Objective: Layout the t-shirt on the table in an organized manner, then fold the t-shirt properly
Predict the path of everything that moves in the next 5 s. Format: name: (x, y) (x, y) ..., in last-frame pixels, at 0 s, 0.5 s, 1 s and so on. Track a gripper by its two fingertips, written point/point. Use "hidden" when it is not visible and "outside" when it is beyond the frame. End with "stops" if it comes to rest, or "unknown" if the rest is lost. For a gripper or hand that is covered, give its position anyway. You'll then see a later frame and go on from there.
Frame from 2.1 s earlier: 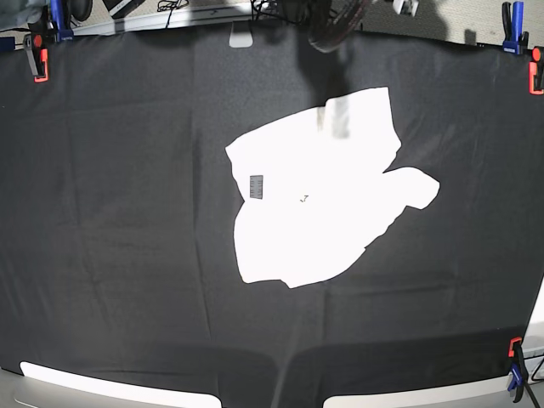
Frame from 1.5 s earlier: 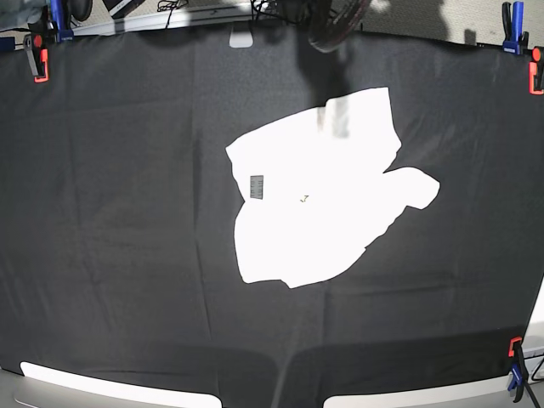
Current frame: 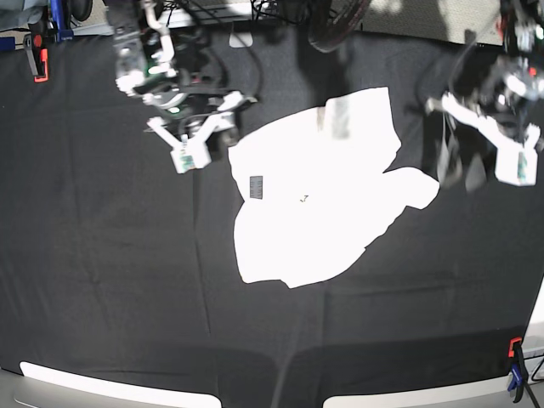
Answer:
white printed t-shirt: (320, 187) (320, 187) (320, 187) (320, 187) (320, 187) (320, 187) (320, 187) (319, 187) (318, 186) (270, 161) (210, 133)
robot's left gripper: (467, 184)/(445, 179) (459, 197)/(441, 197) (459, 196)/(441, 196) (459, 196)/(441, 196) (460, 198)/(442, 198) (460, 198)/(442, 198) (460, 198)/(442, 198) (460, 198)/(442, 198) (460, 198)/(442, 198) (460, 198)/(442, 198) (384, 162)/(368, 157)
robot's right gripper: (236, 146)/(218, 150) (259, 144)/(241, 148) (267, 144)/(249, 148) (253, 156)/(234, 159) (239, 165)/(220, 166) (252, 148)/(233, 150) (257, 162)/(223, 165) (262, 162)/(229, 164) (242, 149)/(241, 149) (157, 142)/(156, 142) (94, 143)/(93, 142)

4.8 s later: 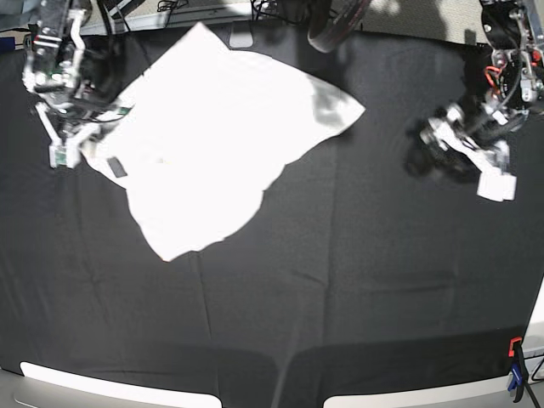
white printed t-shirt: (211, 133) (209, 133) (209, 133) (209, 133) (209, 133) (209, 133) (210, 136) (212, 149) (238, 147) stops
robot's left gripper: (431, 172)/(415, 172) (334, 121)/(316, 109) (347, 118)/(327, 110) (349, 111)/(329, 103) (356, 108)/(336, 101) (353, 108)/(333, 101) (337, 101)/(336, 101) (389, 155)/(388, 155) (461, 188)/(460, 188) (491, 205)/(491, 205) (485, 205)/(485, 205)
robot's right gripper: (92, 139)/(91, 139) (94, 142)/(93, 142) (94, 142)/(93, 142) (94, 142)/(93, 142) (94, 142)/(93, 142) (94, 142)/(93, 142) (94, 142)/(93, 142) (71, 147)/(69, 147) (60, 145)/(59, 144) (7, 150)/(6, 150) (3, 153)/outside

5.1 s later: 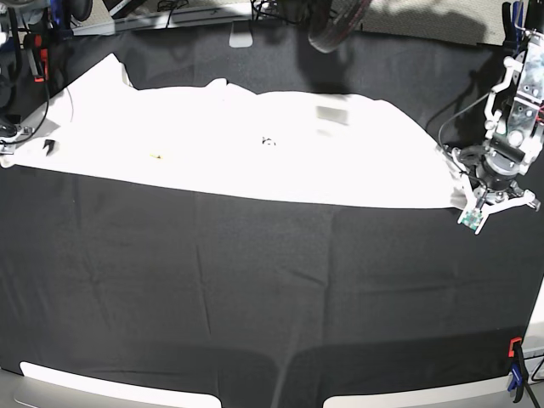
robot's right gripper: (1, 152)/outside (55, 191)/(32, 203) (128, 195)/(104, 213) (219, 200)/(199, 217) (249, 218)/(236, 228) (269, 166)/(257, 182) (263, 148)/(253, 166) (264, 173)/(253, 192) (256, 162)/(246, 180) (256, 158)/(246, 175) (248, 167)/(248, 168)

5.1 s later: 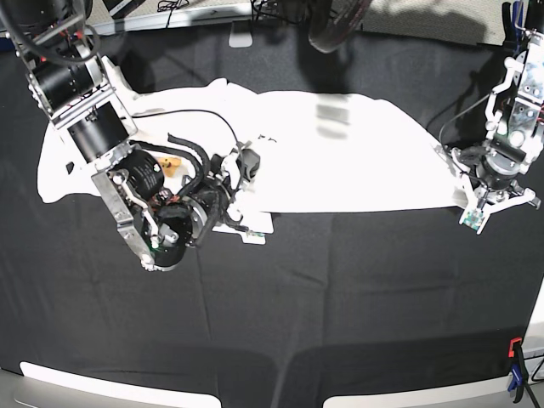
white printed t-shirt: (241, 150) (240, 151) (239, 161) (240, 190) (240, 209) (237, 212) stops
robot's left gripper: (484, 203)/(483, 203) (483, 203)/(482, 203) (472, 222)/(472, 222) (472, 291)/(471, 290) (461, 304)/(460, 303) (434, 292)/(433, 292) (435, 305)/(434, 305) (434, 305)/(433, 305) (424, 308)/(423, 308) (424, 308)/(424, 308) (431, 311)/(429, 311)
robot's right gripper: (248, 167)/(248, 168) (244, 199)/(244, 200) (183, 272)/(183, 272) (111, 342)/(111, 342) (101, 357)/(100, 357) (99, 359)/(99, 359) (92, 390)/(91, 390) (111, 373)/(110, 373) (109, 382)/(108, 382) (123, 400)/(97, 402) (124, 389)/(99, 389)

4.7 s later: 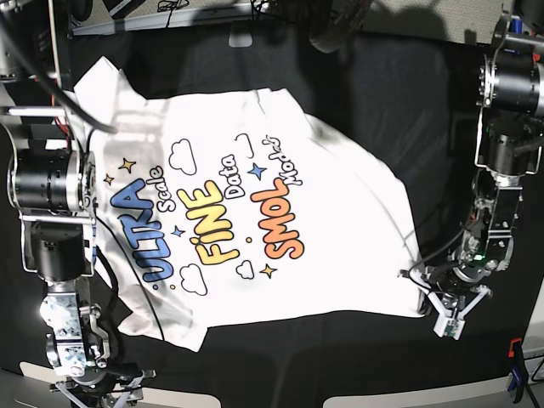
robot's left gripper: (425, 308)/(424, 308) (436, 318)/(424, 313) (444, 330)/(433, 327) (388, 277)/(381, 275) (362, 238)/(354, 233) (384, 152)/(374, 149) (363, 136)/(353, 135) (344, 135)/(329, 137) (339, 140)/(325, 142) (355, 149)/(340, 151) (357, 143)/(342, 146)
robot's right gripper: (123, 397)/(97, 400) (128, 386)/(102, 386) (138, 375)/(113, 375) (172, 323)/(150, 328) (122, 258)/(98, 264) (95, 186)/(70, 194) (100, 190)/(75, 199) stops

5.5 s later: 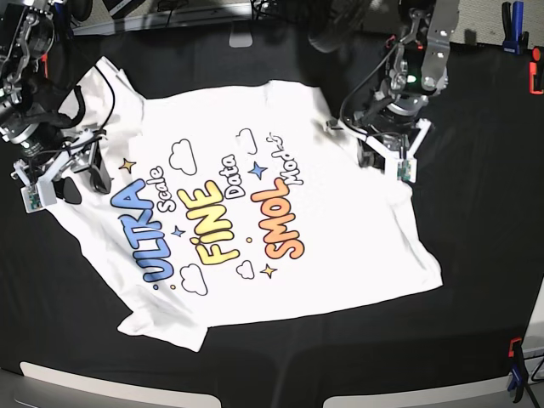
white printed t-shirt: (235, 208) (232, 211) (227, 213) (216, 214) stops
robot's left gripper: (366, 161)/(366, 161) (369, 214)/(369, 214) (290, 214)/(289, 214) (249, 212)/(234, 205) (260, 250)/(247, 239) (308, 236)/(299, 222) (340, 189)/(327, 180) (240, 166)/(227, 156) (266, 225)/(243, 210) (306, 222)/(282, 214) (287, 208)/(265, 206)

